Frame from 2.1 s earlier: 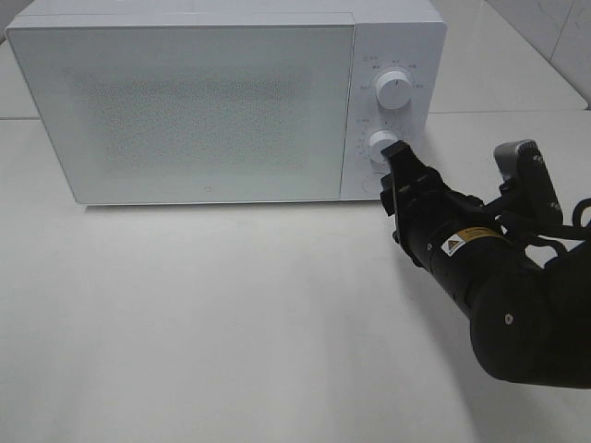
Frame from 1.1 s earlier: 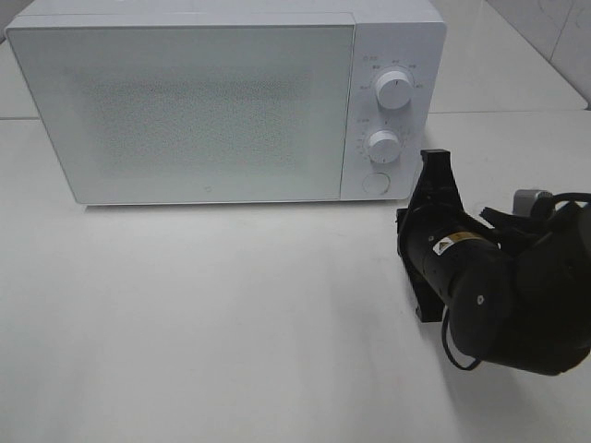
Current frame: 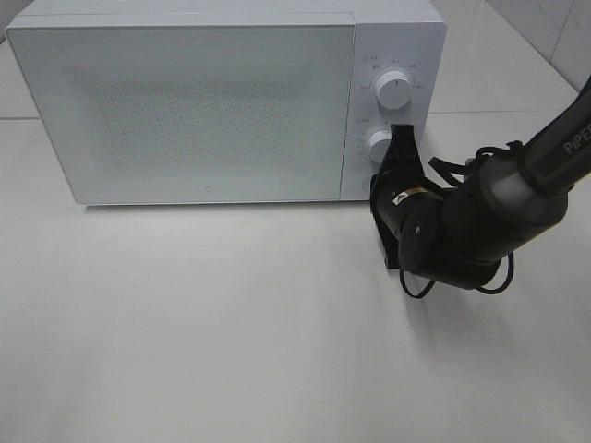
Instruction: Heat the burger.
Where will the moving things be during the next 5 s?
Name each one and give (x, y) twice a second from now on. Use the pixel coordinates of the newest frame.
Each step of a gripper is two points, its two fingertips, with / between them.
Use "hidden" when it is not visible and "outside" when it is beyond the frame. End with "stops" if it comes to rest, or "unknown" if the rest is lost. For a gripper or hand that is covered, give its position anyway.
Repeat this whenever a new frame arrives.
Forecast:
white microwave door: (191, 113) (191, 113) (186, 124) (161, 171) (142, 185) (131, 194) stops
right gripper: (380, 185)/(380, 190) (377, 183)/(377, 189) (375, 181)/(375, 187) (373, 179)/(373, 185) (375, 173)/(375, 179) (372, 178)/(372, 184) (362, 198)/(364, 204) (351, 219)/(355, 224) (361, 232)/(366, 238) (379, 240)/(384, 250) (375, 210)/(381, 218)

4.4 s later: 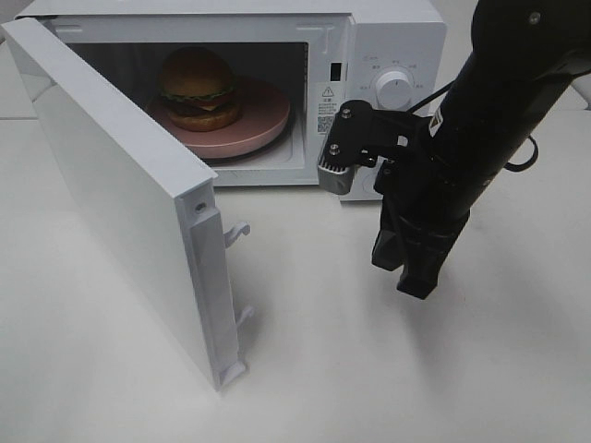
burger: (199, 90) (199, 90) (199, 90) (199, 90) (199, 90) (199, 90) (199, 90) (199, 89) (202, 88) (205, 87) (211, 90)
right gripper: (380, 246)/(385, 257) (375, 216)/(382, 224) (371, 186)/(379, 192) (346, 192)/(353, 186) (314, 195)/(319, 175) (279, 186)/(278, 154) (261, 173)/(259, 139) (250, 165)/(249, 133) (246, 160)/(245, 135) (242, 155)/(241, 137) (246, 152)/(246, 144)

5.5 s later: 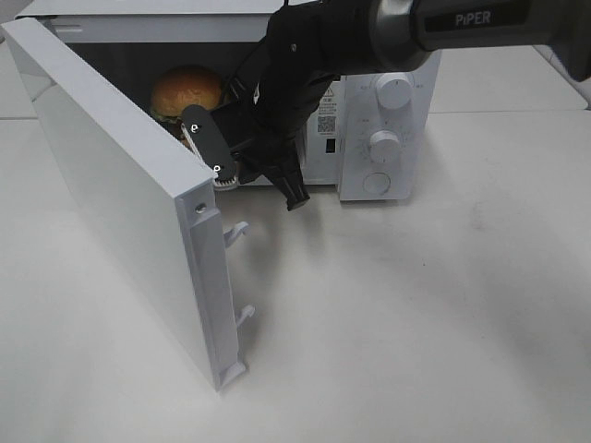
pink plate: (209, 135) (216, 146) (214, 149) (232, 158) (266, 171) (308, 181) (349, 192) (409, 203) (480, 214) (559, 210) (589, 202)
burger: (191, 109) (198, 119) (195, 122) (212, 130) (246, 136) (285, 138) (325, 139) (378, 142) (440, 147) (548, 153) hidden
right gripper: (248, 162)/(249, 155) (265, 170)/(267, 162) (272, 172)/(273, 164) (291, 183)/(292, 175) (322, 206)/(321, 196) (359, 234)/(356, 219) (397, 262)/(390, 242) (451, 285)/(443, 261) (517, 305)/(508, 279) outside outside

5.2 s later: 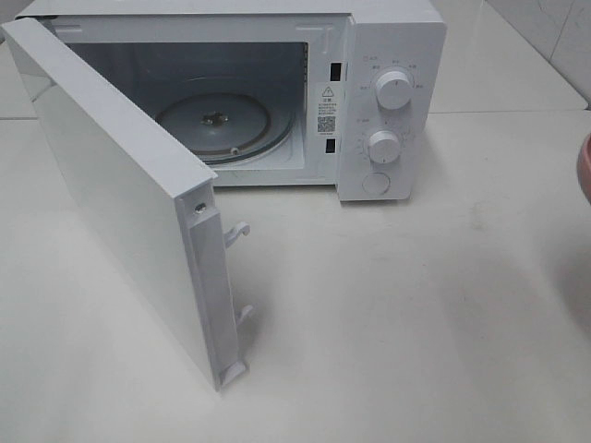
pink plate: (589, 198) hidden hidden hidden hidden hidden (589, 330) stops
right gripper: outside (589, 341)/(589, 321) (589, 345)/(589, 325) (589, 350)/(589, 331) (589, 356)/(589, 339) (585, 365)/(589, 338) (574, 356)/(588, 317) (563, 351)/(581, 309) (561, 364)/(578, 319) (589, 388)/(589, 346) outside

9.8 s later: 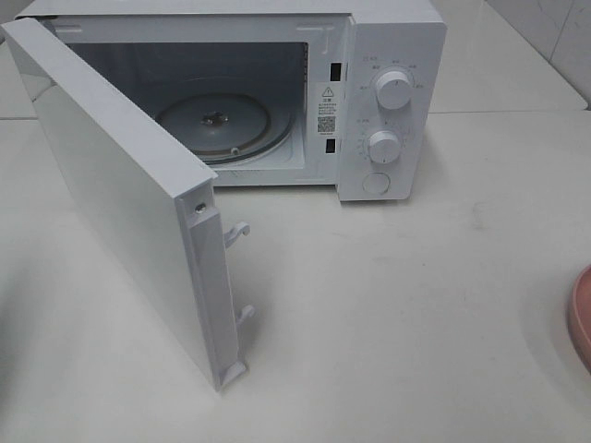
white microwave door: (131, 194) (131, 194) (144, 182) (176, 151) (190, 127) (191, 115) stops
left gripper: outside outside (80, 137)/(86, 147) (155, 116)/(161, 122) (211, 87)/(218, 91) (249, 65)/(255, 69) (280, 65)/(287, 68) (317, 89)/(323, 93) (336, 124)/(343, 130) (282, 150)/(288, 156) (240, 182)/(245, 188)

